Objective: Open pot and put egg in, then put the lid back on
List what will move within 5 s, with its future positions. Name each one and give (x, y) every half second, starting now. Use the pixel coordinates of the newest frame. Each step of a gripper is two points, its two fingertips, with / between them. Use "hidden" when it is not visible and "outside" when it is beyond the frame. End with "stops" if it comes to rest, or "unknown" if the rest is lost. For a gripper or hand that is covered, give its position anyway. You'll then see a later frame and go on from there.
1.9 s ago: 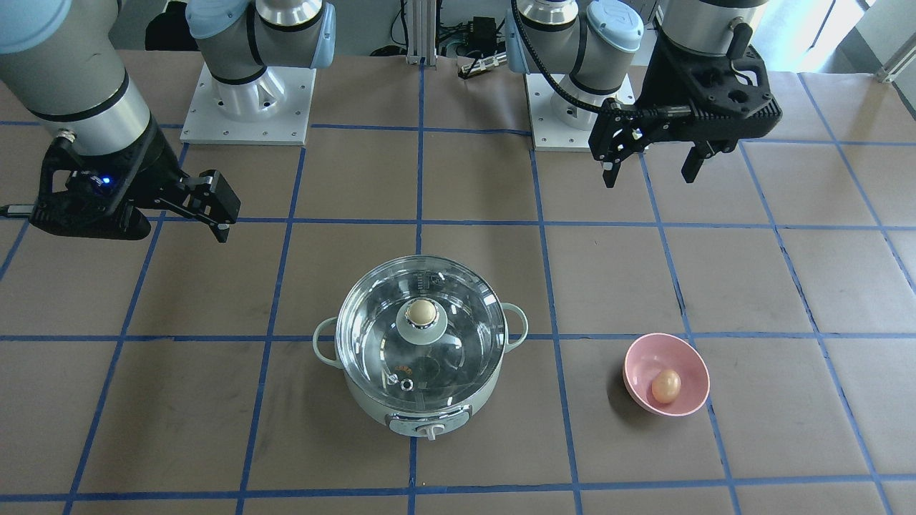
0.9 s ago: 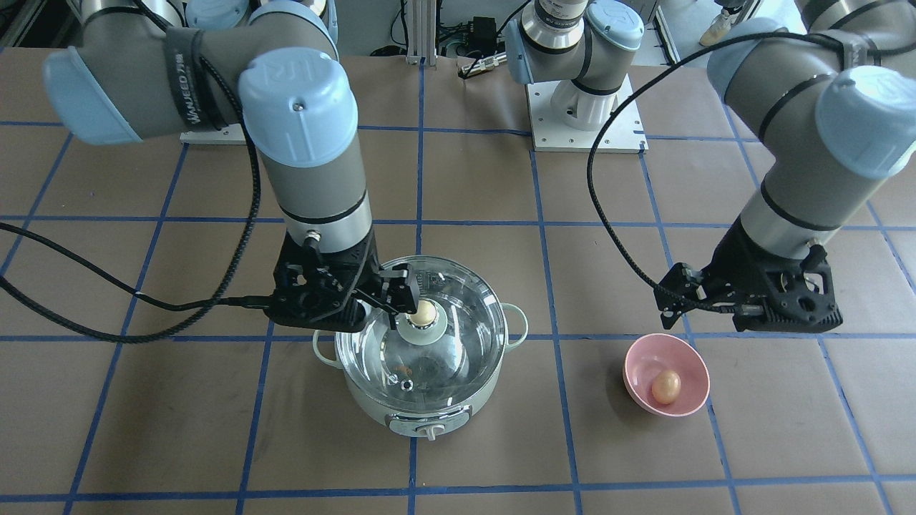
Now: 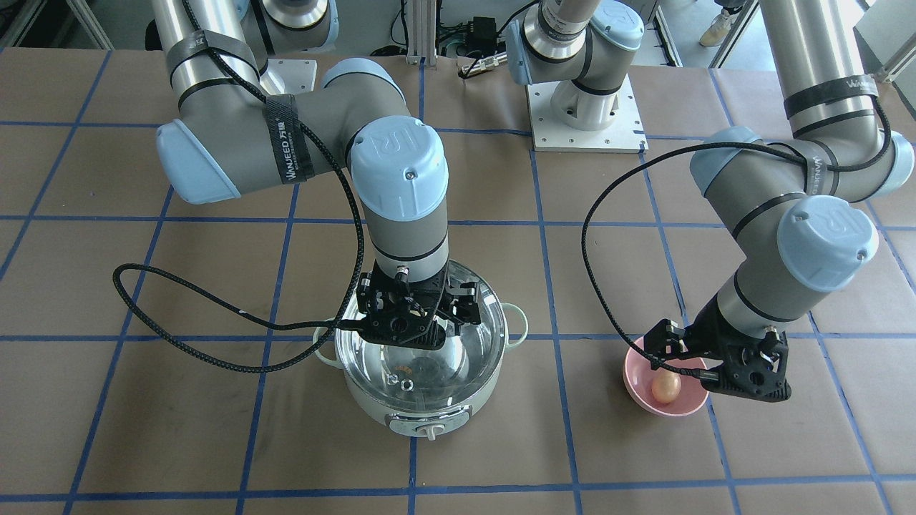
glass pot lid with knob: (421, 329) (424, 330) (415, 328) (368, 319) (321, 309) (229, 306) (137, 304) (113, 304) (111, 307) (110, 312) (109, 316)
brown egg: (666, 386) (666, 386) (666, 386) (666, 385) (666, 383) (664, 383) (663, 383) (663, 383) (663, 374) (663, 355) (664, 335)
robot's left gripper: (717, 375)/(656, 365) (711, 375)/(655, 363) (696, 375)/(644, 363) (685, 372)/(635, 360) (686, 377)/(635, 366) (685, 383)/(635, 372) (677, 383)/(636, 374) (676, 383)/(635, 374) (667, 382)/(642, 377) (673, 382)/(647, 377) (688, 333)/(658, 330)
robot's right gripper: (454, 334)/(391, 327) (450, 331)/(396, 324) (446, 328)/(413, 324) (438, 317)/(403, 315) (341, 300)/(303, 301) (195, 297)/(155, 299) (123, 295)/(82, 297) (118, 295)/(77, 297) (119, 298)/(79, 301) (118, 301)/(78, 304) (116, 307)/(75, 310)

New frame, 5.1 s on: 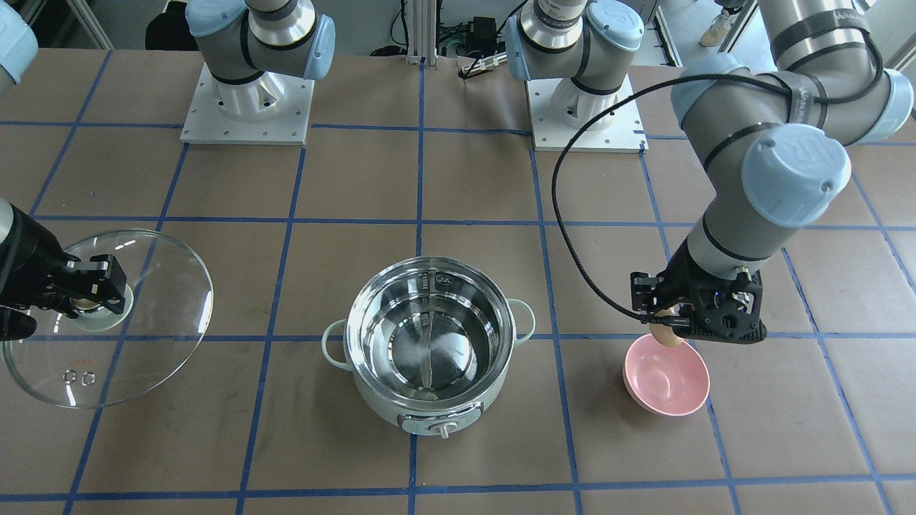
glass pot lid with knob: (109, 318) (111, 318) (113, 319) (113, 323) (113, 326) (111, 327) (125, 325) (199, 316) (319, 309) (382, 315) (426, 324)
brown egg: (664, 330) (555, 326) (445, 322) (436, 333) (426, 343) (424, 346) (423, 348) (425, 350) (421, 351) stops
robot's left gripper: (675, 322)/(644, 320) (547, 296)/(515, 294) (461, 325)/(431, 322) (451, 342)/(423, 339) (447, 341)/(418, 338) (458, 340)/(407, 334) (507, 285)/(439, 278) (670, 197)/(599, 199) (679, 177)/(610, 179) (664, 178)/(594, 177) (660, 177)/(590, 175)
robot's right gripper: (116, 308)/(75, 312) (117, 310)/(76, 314) (119, 310)/(78, 314) (118, 315)/(77, 319) (120, 316)/(79, 320) (120, 318)/(80, 322) (119, 317)/(78, 321) (214, 303)/(172, 304) (334, 289)/(295, 289) (415, 306)/(379, 307) (449, 317)/(414, 318)

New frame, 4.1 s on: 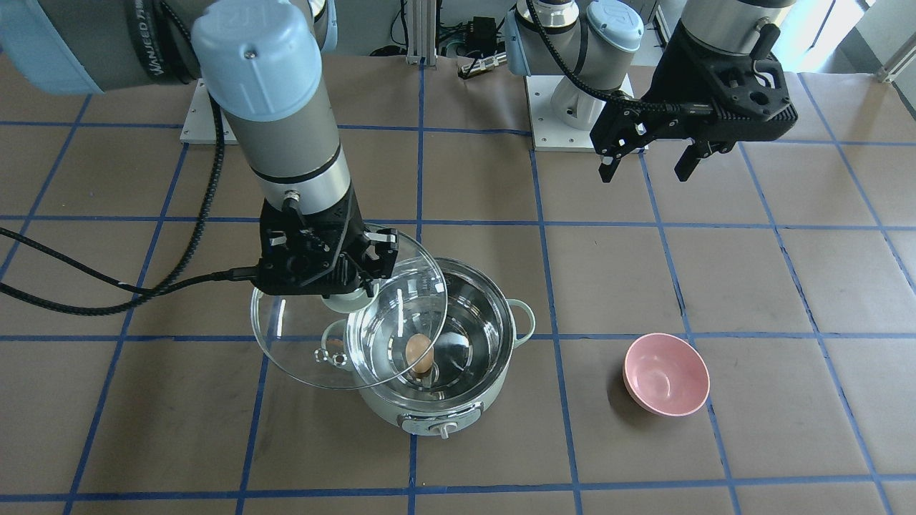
glass pot lid with knob: (349, 308) (393, 317) (437, 326) (436, 327) stops
robot's left gripper: (675, 178)/(606, 179) (662, 178)/(591, 176) (660, 177)/(590, 175) (660, 181)/(590, 179) (660, 180)/(590, 179) (653, 185)/(584, 183) (644, 185)/(575, 182) stops
robot's right gripper: (360, 293)/(321, 293) (425, 309)/(389, 310) (454, 319)/(420, 320) (457, 323)/(424, 325) (454, 323)/(420, 324) (450, 324)/(417, 325) (447, 325)/(413, 327) (447, 326)/(413, 327) (446, 325)/(412, 327) (448, 323)/(409, 325) (445, 299)/(379, 301)

